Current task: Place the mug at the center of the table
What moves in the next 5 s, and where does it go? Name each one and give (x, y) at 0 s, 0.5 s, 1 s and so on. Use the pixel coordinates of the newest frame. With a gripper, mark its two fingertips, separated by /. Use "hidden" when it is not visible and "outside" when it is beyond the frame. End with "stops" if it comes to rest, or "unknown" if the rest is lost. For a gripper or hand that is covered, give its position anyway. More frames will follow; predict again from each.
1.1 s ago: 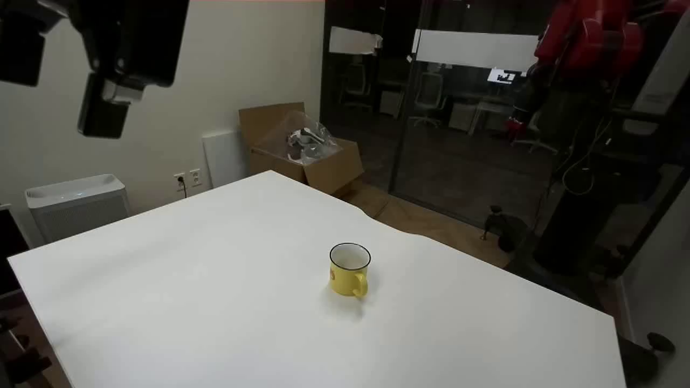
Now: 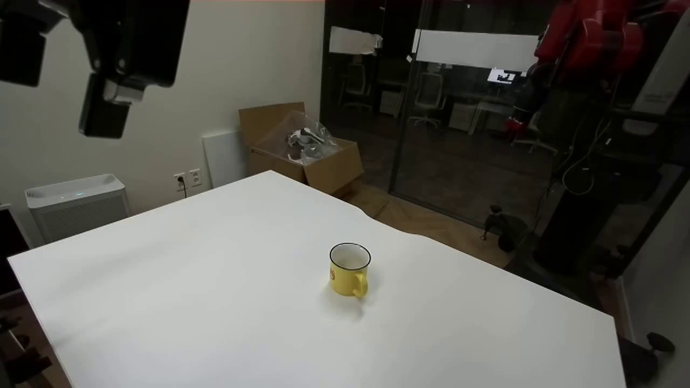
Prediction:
gripper: (101, 136)/(21, 85) (132, 135)/(53, 89) (300, 169)/(229, 153) (305, 174)/(238, 157) (332, 175)/(293, 153) (381, 218)/(349, 196) (359, 230)/(324, 212) (355, 239)/(318, 225) (350, 230)/(317, 215) (352, 248)/(321, 230) (355, 258)/(324, 240)

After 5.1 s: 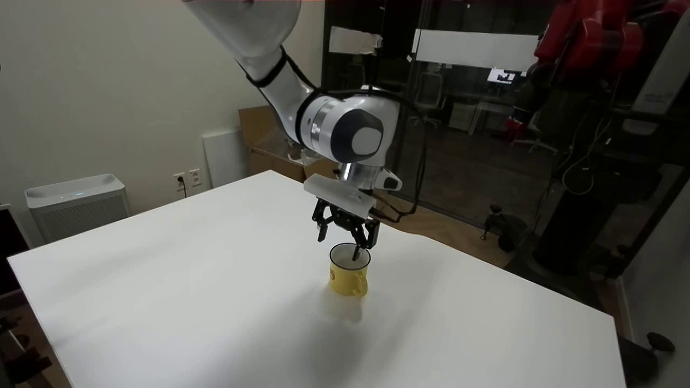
yellow mug: (349, 269) (349, 269) (349, 269) (351, 269) (353, 269) (336, 260) (317, 264) (296, 290) (294, 294) stops
gripper: (354, 258)/(323, 240) (349, 264)/(317, 249) (347, 268)/(328, 260) (339, 263)/(336, 262) (339, 263)/(336, 262) (323, 250)/(321, 248) (312, 250)/(310, 248) (290, 276)/(289, 274) (289, 283)/(287, 280) (287, 280)/(286, 277) (285, 283)/(277, 265)

